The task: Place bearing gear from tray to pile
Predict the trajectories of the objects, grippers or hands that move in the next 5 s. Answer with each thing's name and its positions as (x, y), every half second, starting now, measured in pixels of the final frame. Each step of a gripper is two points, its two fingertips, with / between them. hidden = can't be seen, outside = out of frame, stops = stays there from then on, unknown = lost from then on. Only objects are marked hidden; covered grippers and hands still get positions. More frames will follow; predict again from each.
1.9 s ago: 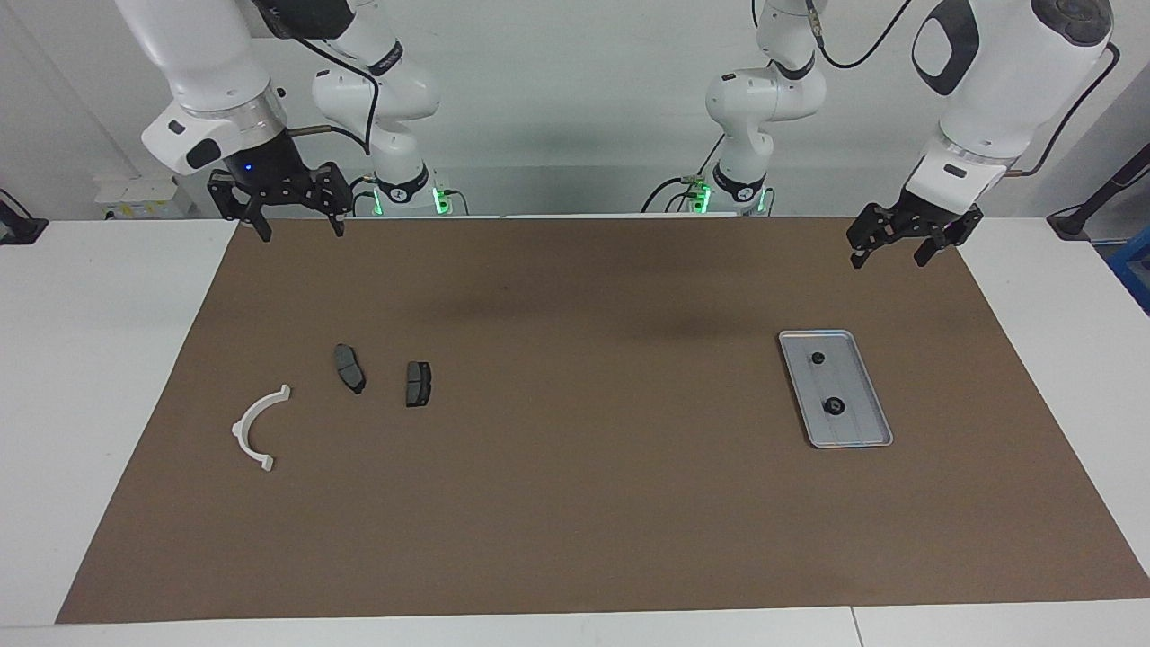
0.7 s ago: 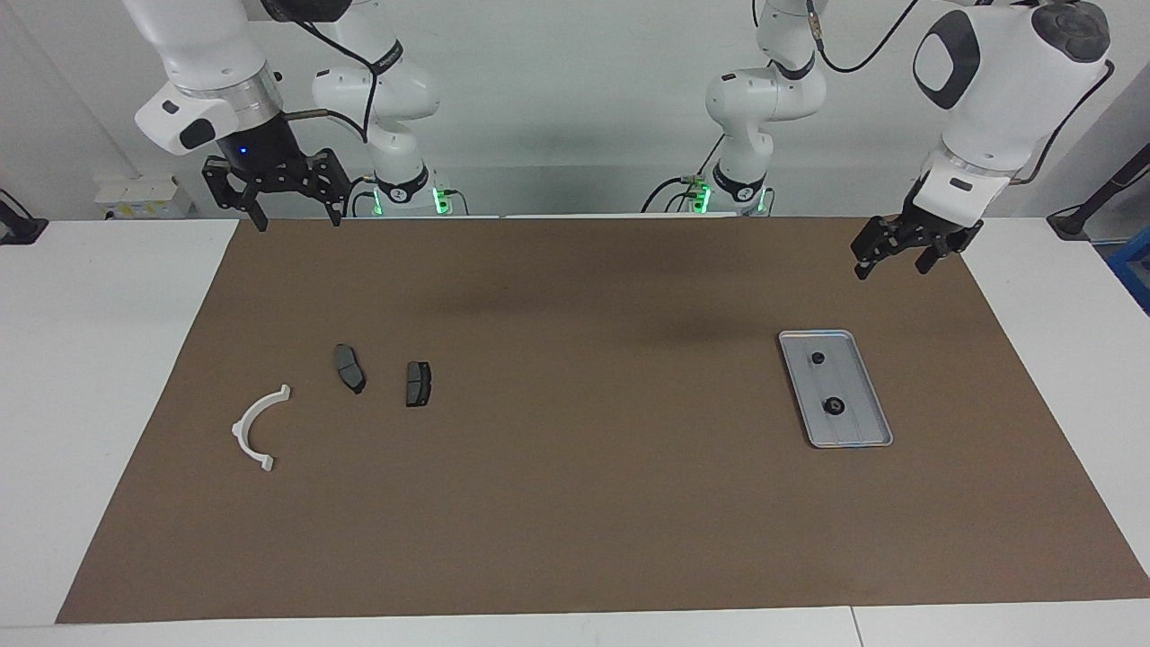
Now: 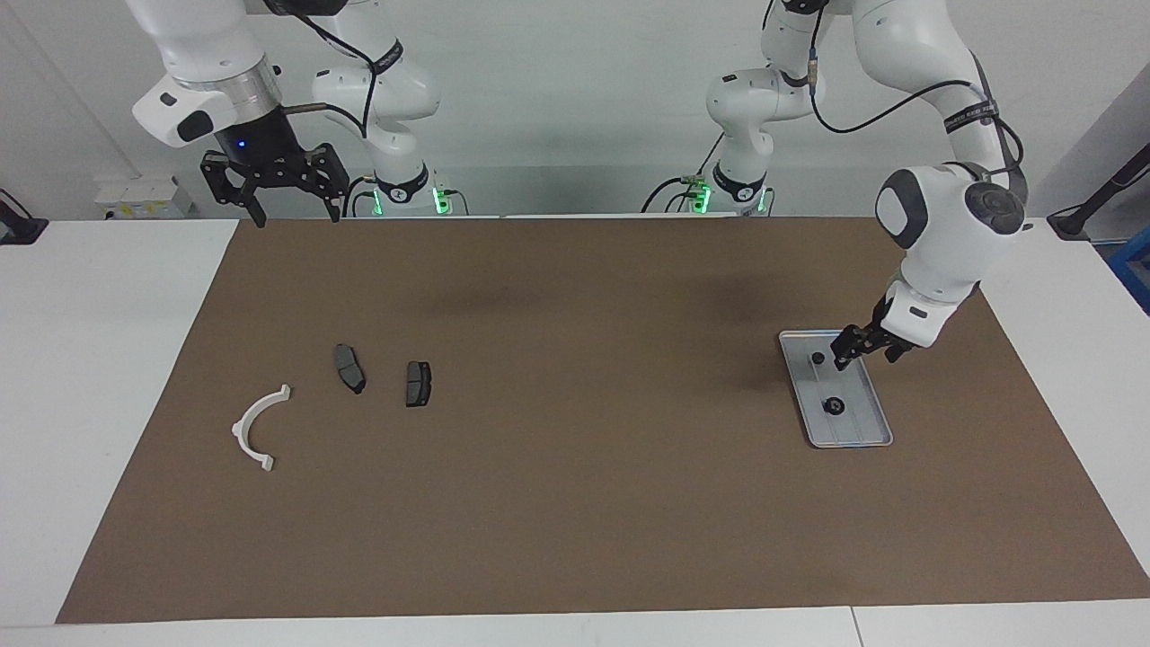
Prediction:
large black bearing gear: (834, 406) (834, 406) (834, 406) (833, 404) (741, 393) (646, 385) (627, 386) stops
robot's left gripper: (838, 373)/(884, 365) (825, 399)/(861, 392) (823, 407)/(855, 402) (827, 410)/(847, 406) (763, 399)/(779, 393) (626, 386)/(642, 378) (623, 395)/(638, 388) (701, 379)/(747, 363) (809, 356)/(851, 352) (801, 356)/(834, 352) (805, 355)/(832, 351)
robot's right gripper: (264, 222)/(333, 217) (265, 222)/(333, 217) (265, 222)/(333, 217) (265, 222)/(333, 217) (265, 222)/(333, 217) (265, 222)/(333, 217) (265, 222)/(333, 218) (271, 222)/(340, 217) (409, 229)/(470, 233) (526, 288)/(577, 301) (584, 334)/(632, 349)

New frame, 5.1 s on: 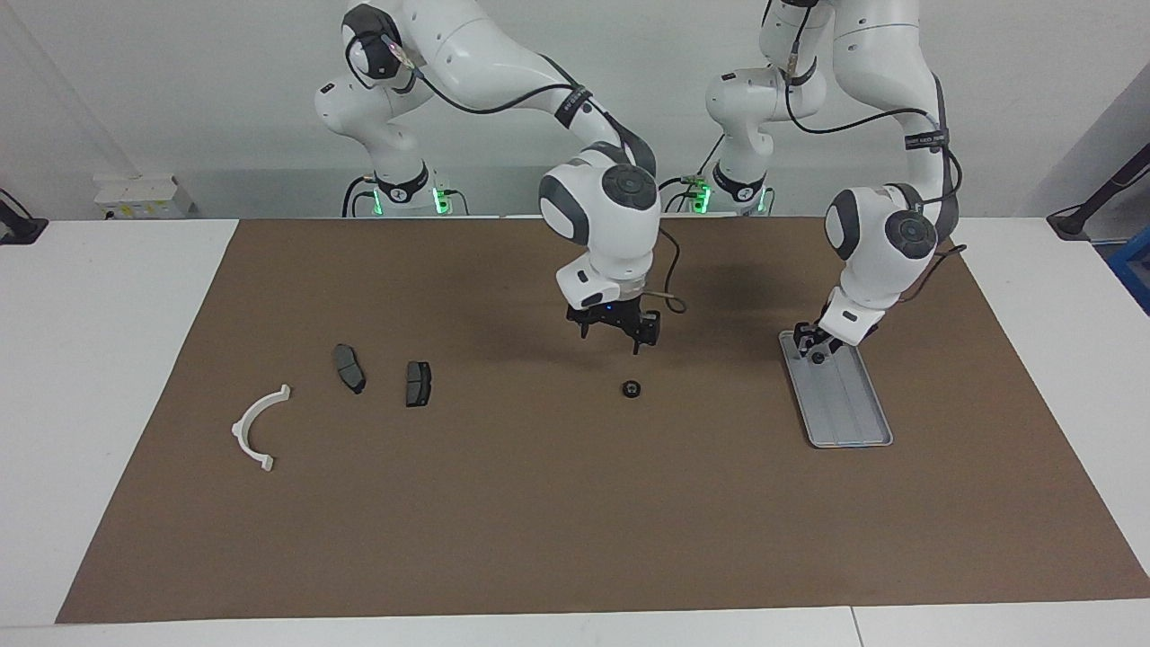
large black bearing gear: (631, 388) (631, 388) (631, 388) (630, 388) (615, 389) (514, 405) (378, 444) (364, 473) stops
small black bearing gear: (818, 358) (818, 358) (814, 358) (785, 355) (739, 352) (701, 355) (640, 369) (640, 378) stops
robot's left gripper: (804, 355)/(831, 351) (807, 357)/(825, 355) (810, 359)/(821, 357) (768, 356)/(779, 352) (736, 352)/(747, 349) (693, 354)/(703, 350) (633, 374)/(643, 369) (629, 380)/(649, 371) (739, 372)/(782, 354) (854, 349)/(901, 339) (868, 346)/(915, 338)
robot's right gripper: (593, 341)/(640, 356) (608, 368)/(654, 383) (606, 379)/(648, 393) (618, 388)/(640, 396) (612, 390)/(629, 396) (499, 404)/(520, 406) (367, 449)/(389, 446) (352, 478)/(373, 475) (346, 478)/(388, 470) (434, 408)/(489, 410) (577, 351)/(625, 367)

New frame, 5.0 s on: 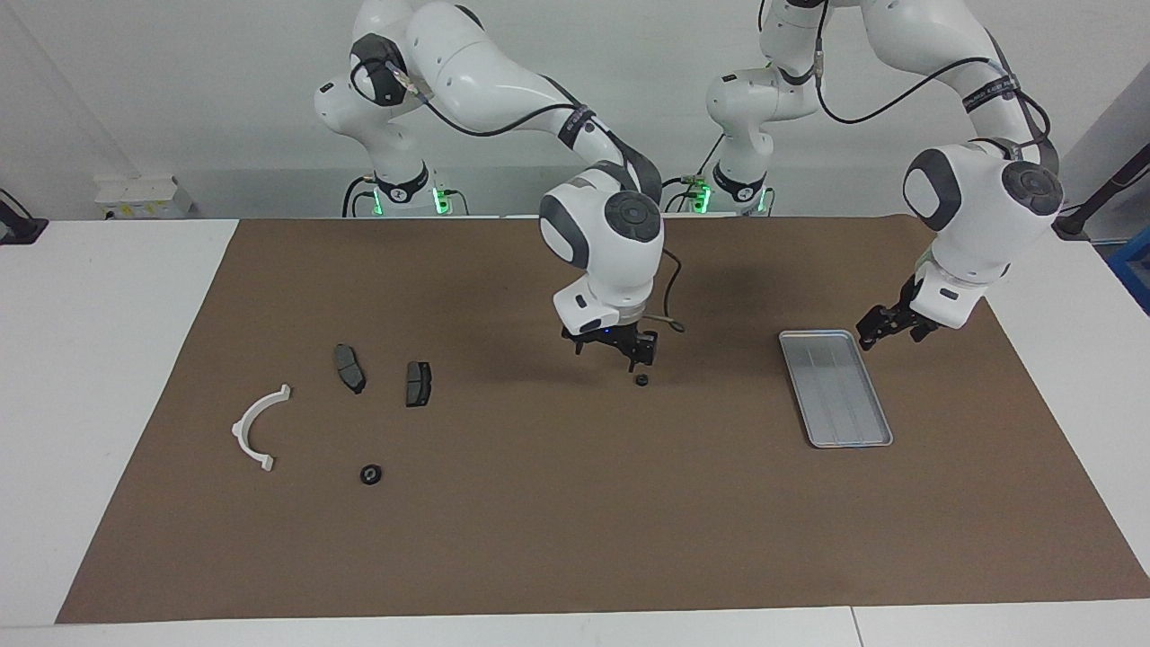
small black bearing gear: (641, 379) (641, 379) (641, 379) (642, 379) (643, 379) (620, 393) (562, 424) (454, 468) (438, 473) stops
robot's left gripper: (868, 346)/(915, 338) (868, 340)/(915, 332) (882, 264)/(933, 256) (900, 256)/(950, 246) (906, 255)/(956, 244) (914, 241)/(967, 232) (907, 247)/(963, 240) (906, 243)/(963, 236) (898, 261)/(954, 253) (891, 253)/(948, 247) (870, 250)/(929, 246)
robot's right gripper: (580, 352)/(628, 368) (616, 367)/(662, 382) (621, 375)/(658, 387) (628, 379)/(652, 387) (639, 378)/(650, 381) (626, 386)/(638, 390) (469, 453)/(483, 453) (448, 469)/(461, 467) (430, 474)/(444, 472) (422, 473)/(458, 468) (388, 469)/(445, 464)

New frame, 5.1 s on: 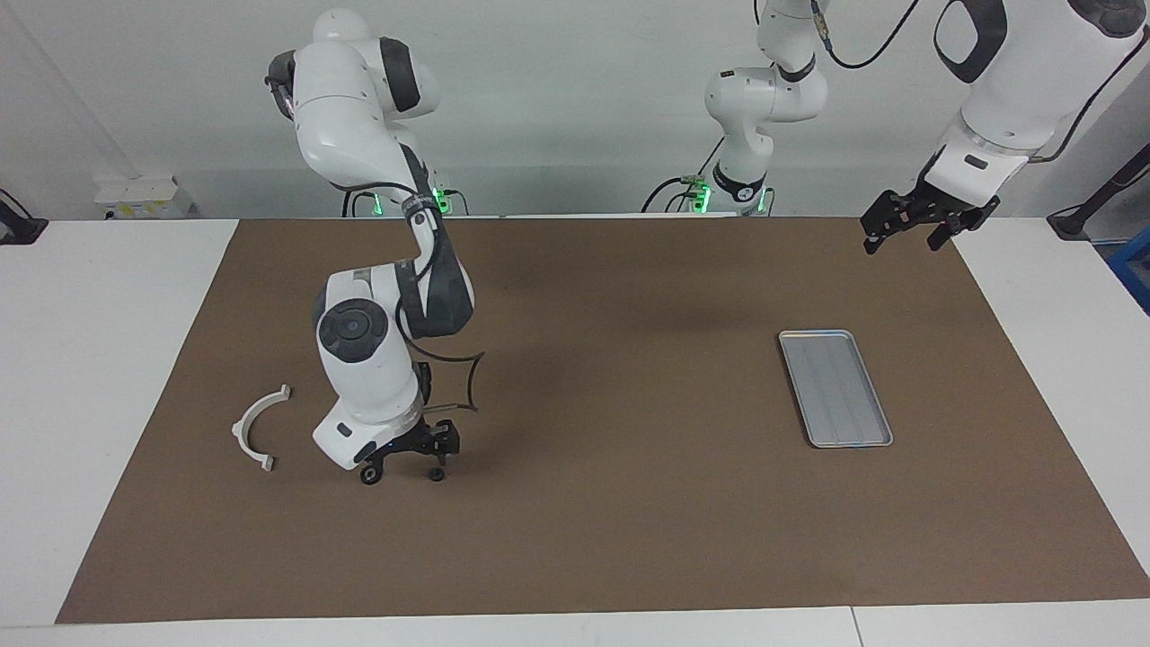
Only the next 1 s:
robot's right gripper: (383, 466)/(440, 462) (343, 444)/(403, 443) (304, 325)/(367, 324)

